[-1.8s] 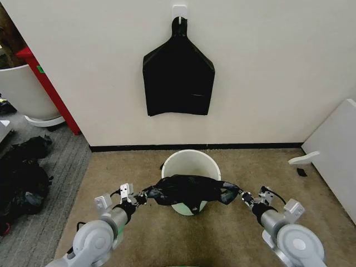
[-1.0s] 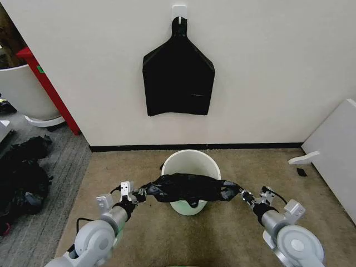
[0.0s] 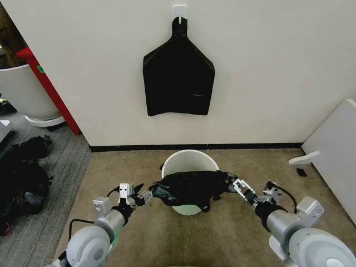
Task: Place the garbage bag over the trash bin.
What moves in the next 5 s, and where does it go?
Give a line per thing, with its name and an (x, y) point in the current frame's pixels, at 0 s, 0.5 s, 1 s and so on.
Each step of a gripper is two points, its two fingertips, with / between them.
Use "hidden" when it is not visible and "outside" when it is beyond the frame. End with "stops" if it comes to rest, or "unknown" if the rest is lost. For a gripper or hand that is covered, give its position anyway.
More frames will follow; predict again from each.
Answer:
robot's left gripper: (143, 185)/(154, 185) (138, 190)/(156, 190) (141, 193)/(160, 193) (137, 188)/(155, 189) (138, 189)/(156, 191) (140, 189)/(157, 191) (135, 186)/(152, 188) (126, 180)/(141, 183) (146, 186)/(161, 192) (140, 183)/(156, 188) (134, 176)/(150, 179)
robot's right gripper: (247, 193)/(232, 177) (237, 197)/(224, 181) (236, 198)/(223, 182) (235, 197)/(223, 181) (229, 195)/(218, 180) (220, 193)/(215, 187) (219, 191)/(219, 191) (219, 192)/(219, 192) (213, 192)/(213, 192) (213, 194)/(210, 191) (224, 203)/(213, 192)

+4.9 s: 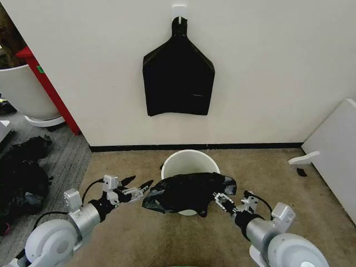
crumpled black garbage bag: (190, 192) (189, 192) (189, 192) (189, 192) (189, 192) (189, 192) (189, 192) (184, 188) (176, 181) (174, 164) (182, 159)
white trash bin: (191, 181) (191, 181) (191, 181) (191, 181) (191, 181) (191, 181) (191, 181) (187, 178) (182, 172) (186, 164) (195, 167)
robot's left gripper: (135, 177)/(151, 181) (132, 172)/(149, 173) (123, 169)/(145, 172) (111, 175)/(136, 179) (104, 173)/(130, 176) (104, 171)/(130, 173) (104, 167)/(130, 170) (103, 166)/(129, 169) (103, 166)/(129, 169) (103, 165)/(129, 167) (103, 163)/(128, 164)
robot's right gripper: (221, 201)/(212, 192) (241, 183)/(221, 174) (230, 139)/(214, 144) (206, 134)/(195, 144) (198, 146)/(188, 156) (194, 145)/(184, 156) (194, 154)/(188, 160) (192, 158)/(191, 159) (193, 153)/(193, 153) (204, 150)/(204, 150) (218, 160)/(218, 160)

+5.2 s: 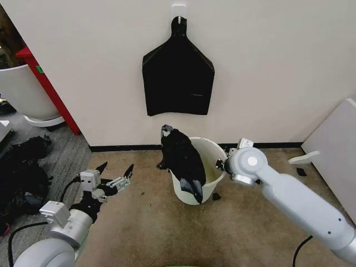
crumpled black garbage bag: (183, 162) (179, 167) (180, 172) stops
white trash bin: (196, 170) (192, 174) (194, 180) stops
robot's left gripper: (106, 163)/(130, 165) (106, 165)/(131, 167) (108, 165)/(132, 168) (108, 165)/(132, 167) (107, 166)/(131, 168) (108, 171)/(131, 173) (106, 172)/(130, 174) (107, 171)/(131, 173) (108, 171)/(132, 173) (112, 169)/(135, 172) (126, 152)/(149, 156)
robot's right gripper: (221, 166)/(220, 166) (217, 174)/(217, 174) (217, 181)/(217, 181) (222, 183)/(214, 178) (239, 172)/(219, 165) (215, 153)/(193, 156) (188, 162)/(166, 168) (188, 168)/(173, 172) (185, 169)/(182, 170) (184, 166)/(184, 166) (190, 166)/(190, 166)

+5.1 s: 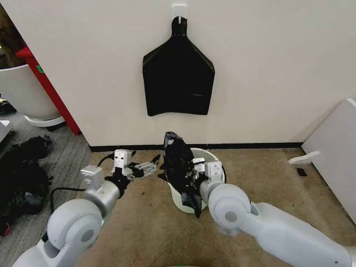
crumpled black garbage bag: (181, 171) (179, 171) (176, 171) (174, 171) (173, 171) (172, 172) (172, 171) (173, 172) (175, 171) (180, 169) (179, 160)
white trash bin: (196, 180) (196, 180) (196, 180) (196, 180) (196, 180) (196, 180) (196, 180) (196, 180) (196, 179) (196, 179) (192, 171)
robot's left gripper: (131, 152)/(154, 155) (142, 159)/(163, 162) (145, 159)/(166, 162) (152, 158)/(172, 162) (156, 160)/(176, 163) (160, 162)/(179, 165) (163, 165)/(182, 168) (168, 169)/(182, 170) (173, 169)/(177, 169) (173, 169)/(173, 169) (169, 162)/(170, 162)
robot's right gripper: (189, 169)/(188, 169) (184, 165)/(184, 165) (177, 163)/(177, 163) (176, 164)/(176, 164) (173, 163)/(173, 163) (171, 163)/(171, 163) (172, 161)/(172, 161) (172, 160)/(172, 160) (181, 159)/(181, 159) (195, 157)/(195, 157) (201, 152)/(200, 152)

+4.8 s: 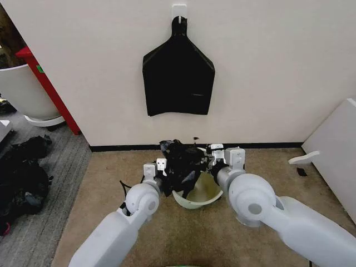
crumpled black garbage bag: (181, 166) (176, 151) (175, 145) (181, 146) (183, 145) (182, 145) (178, 141) (177, 133) (180, 128) (182, 125) (182, 122)
white trash bin: (196, 176) (187, 163) (178, 157) (176, 158) (178, 160) (176, 159) (171, 153) (171, 144) (173, 138) (174, 135) (174, 134)
robot's left gripper: (172, 167)/(172, 167) (160, 152)/(161, 152) (150, 146)/(151, 146) (148, 146)/(148, 146) (149, 144)/(150, 144) (150, 145)/(150, 145) (144, 144)/(144, 144) (140, 137)/(141, 137) (144, 129)/(144, 129) (145, 129)/(145, 129) (146, 127)/(146, 126)
robot's right gripper: (201, 156)/(201, 156) (201, 141)/(201, 141) (209, 132)/(209, 132) (222, 133)/(222, 133) (225, 138)/(225, 138) (223, 139)/(220, 139) (240, 136)/(224, 137) (225, 140)/(206, 128) (199, 151)/(191, 128) (188, 145)/(179, 122) (188, 147)/(177, 126)

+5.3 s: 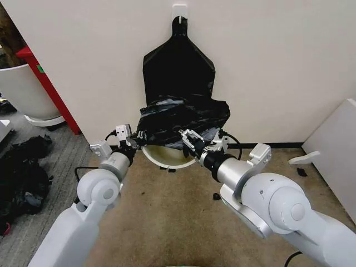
crumpled black garbage bag: (182, 121) (182, 121) (180, 123) (173, 132) (164, 135) (161, 134) (157, 133) (157, 134) (158, 134) (160, 135) (161, 137)
white trash bin: (173, 133) (173, 132) (172, 132) (171, 130) (167, 129) (165, 127) (160, 126) (162, 127) (163, 128) (164, 128) (166, 128)
robot's left gripper: (146, 126)/(146, 126) (145, 125)/(146, 125) (144, 125)/(144, 125) (142, 125)/(142, 125) (137, 125)/(137, 124) (137, 124)/(137, 124) (131, 123)/(131, 123) (133, 123)/(134, 123) (133, 122)/(134, 122) (135, 124)/(136, 123) (138, 124)/(138, 124)
robot's right gripper: (186, 145)/(177, 128) (184, 141)/(181, 136) (183, 143)/(183, 142) (184, 174)/(184, 174) (176, 188)/(176, 188) (170, 194)/(170, 194) (192, 186)/(186, 184) (193, 166)/(176, 164) (198, 169)/(177, 168) (184, 167)/(164, 166) (174, 165)/(166, 164)

